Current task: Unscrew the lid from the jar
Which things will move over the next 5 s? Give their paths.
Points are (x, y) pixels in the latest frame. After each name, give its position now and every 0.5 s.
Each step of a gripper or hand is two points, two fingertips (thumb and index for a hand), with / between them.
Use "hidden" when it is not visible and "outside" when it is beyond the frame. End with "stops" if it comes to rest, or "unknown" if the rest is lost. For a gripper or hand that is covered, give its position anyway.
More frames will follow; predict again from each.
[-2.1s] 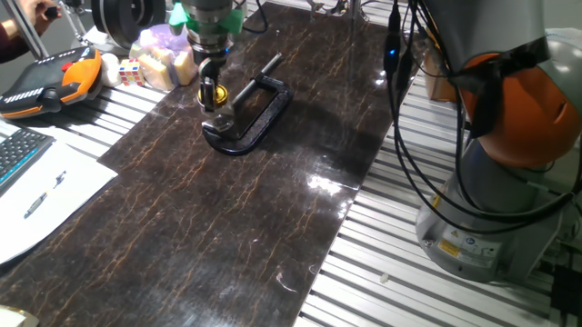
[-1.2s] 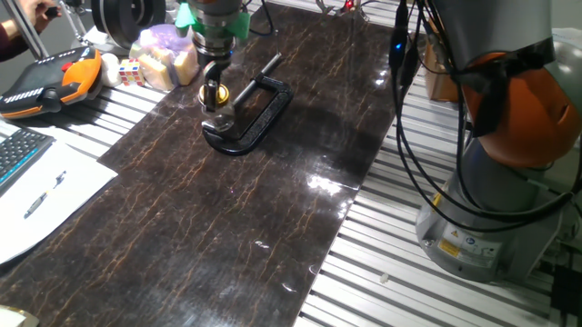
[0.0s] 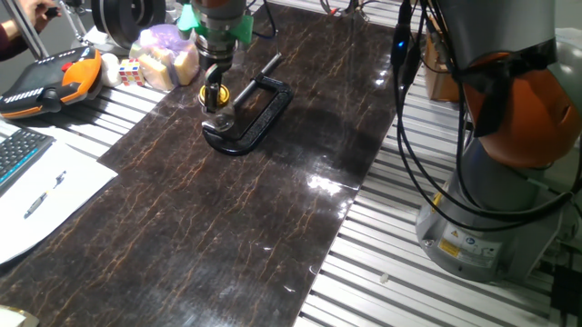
gold jar lid: (215, 95) (215, 95) (215, 95) (215, 95) (216, 95) (217, 92) (213, 95) (206, 102) (191, 118) (188, 134) (190, 146)
human hand on the right: (49, 15)/(58, 10) (49, 15)/(58, 10) (49, 15)/(58, 10) (49, 14)/(58, 9) (49, 13)/(57, 8) (49, 11)/(57, 6) (44, 13)/(54, 8) (38, 15)/(47, 11) (33, 24)/(42, 18) (31, 32)/(41, 26) (36, 40)/(47, 34)
gripper: (211, 110)/(215, 89) (210, 111)/(215, 89) (210, 111)/(215, 90) (210, 111)/(216, 89) (210, 110)/(217, 87) (211, 105)/(218, 84) (205, 102)/(216, 82) (192, 115)/(209, 94) (178, 130)/(201, 111) (172, 145)/(200, 128) (173, 154)/(202, 140)

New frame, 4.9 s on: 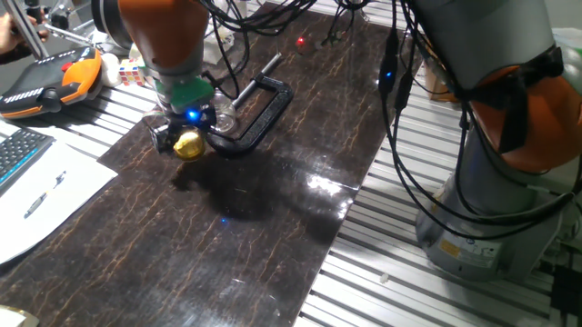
gold jar lid: (189, 145) (191, 151) (192, 156) (193, 161) stops
human hand on the right: (35, 39)/(46, 34) (37, 42)/(48, 36) (36, 40)/(47, 34) (35, 38)/(46, 32) (32, 28)/(42, 23) (31, 16)/(41, 10) (32, 9)/(42, 4) stops
gripper: (173, 155)/(202, 141) (174, 158)/(205, 146) (174, 160)/(208, 147) (171, 154)/(206, 142) (177, 136)/(194, 129) (191, 108)/(193, 107) (199, 85)/(199, 85) (206, 79)/(206, 79) (209, 74)/(209, 73) stops

